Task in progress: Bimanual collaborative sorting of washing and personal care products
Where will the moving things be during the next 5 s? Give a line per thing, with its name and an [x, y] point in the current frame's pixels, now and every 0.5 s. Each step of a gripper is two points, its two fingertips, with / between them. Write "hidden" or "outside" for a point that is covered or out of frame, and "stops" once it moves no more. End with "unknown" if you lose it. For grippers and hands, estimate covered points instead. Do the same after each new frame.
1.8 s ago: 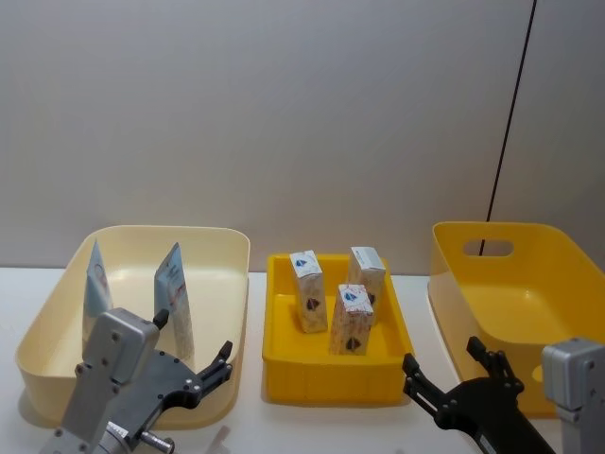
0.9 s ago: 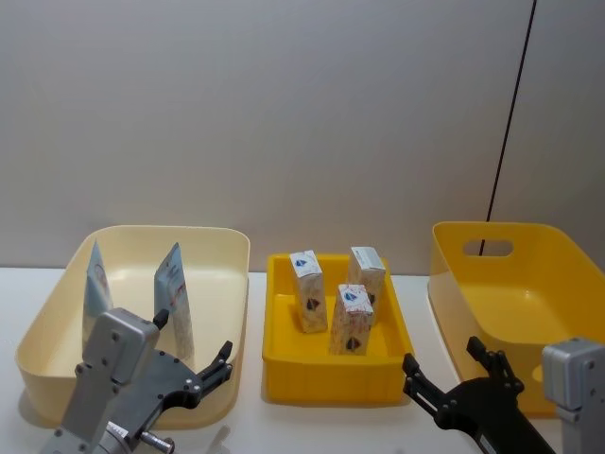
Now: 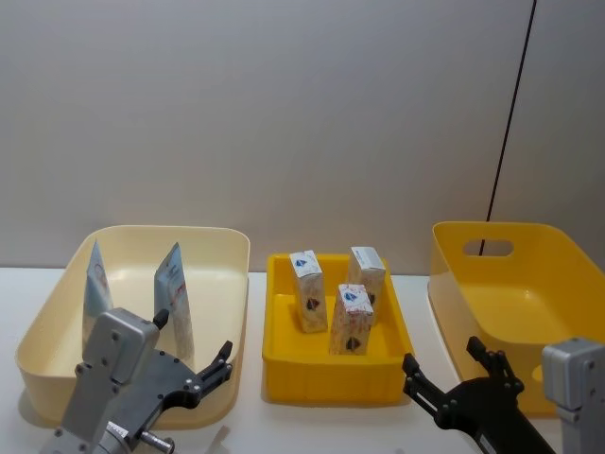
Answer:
light blue cleanser tube: [174, 307] [174, 307] [174, 307] [174, 307] [175, 307] [177, 307] [179, 307] [184, 293] [215, 261] [249, 246] [282, 257]
robot's left gripper: [164, 310]/[225, 342] [152, 304]/[214, 333] [138, 292]/[199, 315] [139, 284]/[197, 304] [148, 277]/[204, 296] [159, 277]/[202, 292] [172, 281]/[190, 287] [180, 268]/[193, 273] [202, 226]/[215, 233] [260, 210]/[272, 218] [309, 226]/[321, 234]

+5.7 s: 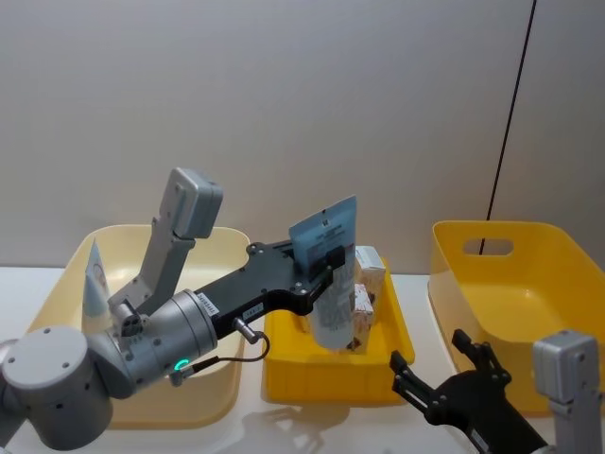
light blue cleanser tube: [328, 271] [331, 273] [332, 273] [333, 272] [335, 269] [365, 261] [437, 236] [529, 203] [580, 204] [568, 227] [556, 250]
robot's left gripper: [328, 237]/[340, 246] [331, 239]/[343, 248] [332, 239]/[344, 249] [332, 239]/[344, 249] [329, 235]/[351, 252] [318, 226]/[363, 262] stops
robot's right gripper: [395, 355]/[456, 332] [352, 333]/[407, 302] [314, 311]/[367, 279] [305, 300]/[346, 274] [304, 296]/[339, 275] [338, 287]/[369, 270] [411, 252]/[440, 239] [511, 202]/[539, 195] [565, 204]/[594, 201] [556, 234]/[584, 234] [533, 260]/[560, 259]

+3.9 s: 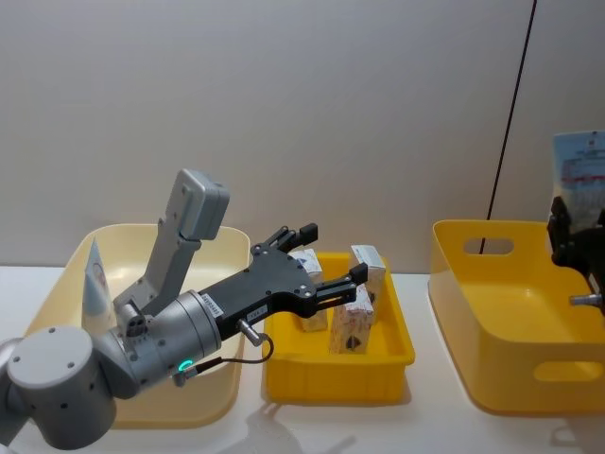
light blue cleanser tube: [582, 200] [570, 222] [558, 245] [549, 269] [543, 295] [542, 300] stops
robot's left gripper: [316, 225]/[364, 264] [316, 225]/[364, 264] [316, 225]/[364, 264] [316, 225]/[364, 264] [316, 225]/[364, 264] [316, 225]/[364, 264] [316, 225]/[364, 264] [293, 241]/[343, 279] [238, 273]/[292, 308] [184, 300]/[243, 333] [164, 309]/[225, 341]
robot's right gripper: [561, 200]/[590, 196] [561, 227]/[589, 226] [537, 257]/[564, 256] [517, 268]/[563, 266] [506, 273]/[569, 269] [506, 270]/[569, 267] [518, 235]/[584, 232] [539, 185]/outside [550, 162]/outside [488, 233]/[557, 224] [429, 319]/[493, 303]

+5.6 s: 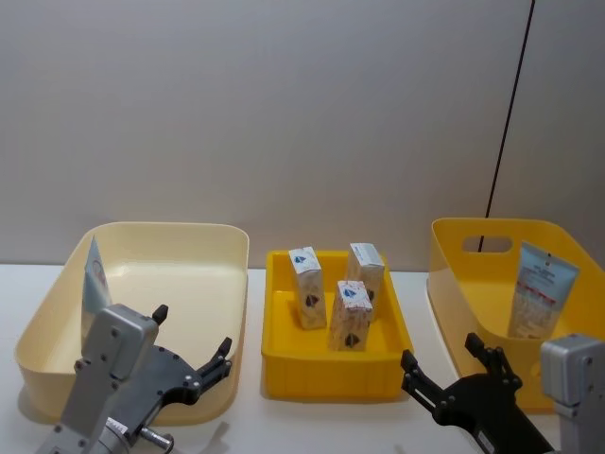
pink patterned carton: [352, 320] [352, 320] [352, 320] [352, 320] [352, 320] [351, 320] [349, 319] [347, 319] [348, 287] [371, 233] [448, 193]
robot's right gripper: [407, 358]/[469, 339] [405, 353]/[467, 336] [385, 332]/[445, 317] [360, 319]/[417, 305] [341, 313]/[397, 300] [332, 306]/[383, 294] [339, 300]/[368, 293] [340, 299]/[365, 293] [338, 267]/[363, 260] [365, 205]/[392, 197] [457, 167]/[488, 161]

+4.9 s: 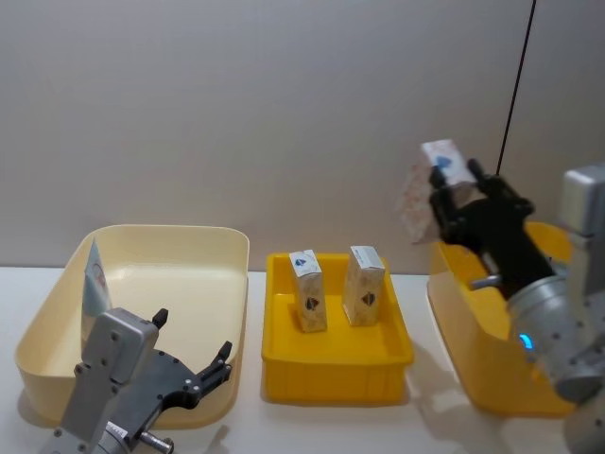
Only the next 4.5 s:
pink patterned carton: [435, 191] [501, 200] [525, 223] [533, 254] [521, 289] [504, 321] [504, 329] stops
robot's right gripper: [438, 169]/[468, 162] [507, 176]/[540, 171] [533, 196]/[566, 192] [534, 229]/[566, 225] [518, 254]/[556, 249] [500, 263]/[566, 255] [490, 257]/[556, 247] [473, 268]/[538, 256] [423, 333]/[486, 316] [407, 357]/[470, 338]

